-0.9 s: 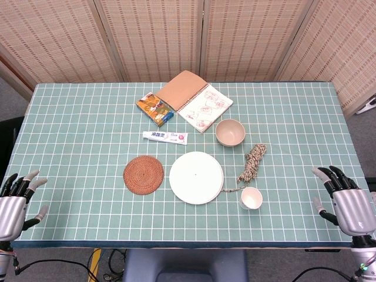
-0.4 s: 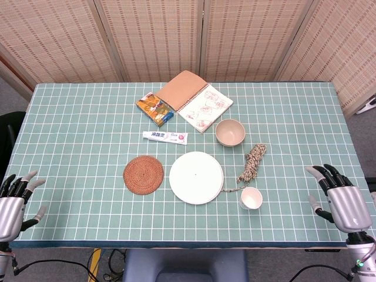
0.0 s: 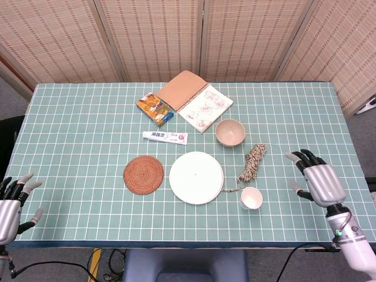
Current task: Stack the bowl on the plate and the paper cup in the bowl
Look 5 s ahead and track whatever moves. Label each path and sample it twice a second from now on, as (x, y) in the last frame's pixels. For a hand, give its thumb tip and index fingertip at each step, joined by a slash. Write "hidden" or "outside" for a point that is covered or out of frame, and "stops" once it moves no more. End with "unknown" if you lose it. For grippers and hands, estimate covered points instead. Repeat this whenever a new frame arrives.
beige bowl: (230, 133) (230, 133) (230, 133) (230, 133) (230, 133) (233, 132) (208, 145) (193, 164) (194, 174) stops
left robot hand: (42, 209)/(42, 183) (39, 210)/(38, 184) (35, 211)/(34, 185) (32, 212)/(31, 186) (31, 213)/(29, 186) (31, 213)/(29, 186) (31, 213)/(30, 186) (27, 215)/(25, 189) (28, 215)/(26, 189) (31, 214)/(29, 188) (35, 213)/(35, 187)
right robot hand: (292, 182)/(285, 155) (260, 156)/(254, 135) (244, 152)/(237, 134) (236, 151)/(231, 139) (233, 149)/(230, 142) (233, 149)/(231, 143) (211, 162)/(209, 156) (199, 180)/(195, 173) (205, 186)/(199, 177) (212, 182)/(197, 167) (248, 201)/(230, 177)

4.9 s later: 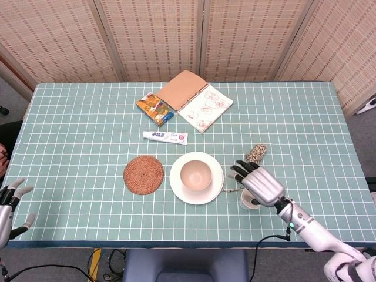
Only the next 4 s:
white paper cup: (251, 199) (251, 199) (250, 198) (241, 190) (216, 176) (197, 173) stops
right robot hand: (244, 197)/(228, 176) (261, 214)/(237, 180) (256, 211)/(240, 187) (245, 201)/(232, 183) (220, 186)/(207, 168) (202, 182)/(188, 165) (201, 181)/(185, 160) (223, 178)/(205, 148) (250, 178)/(236, 144)

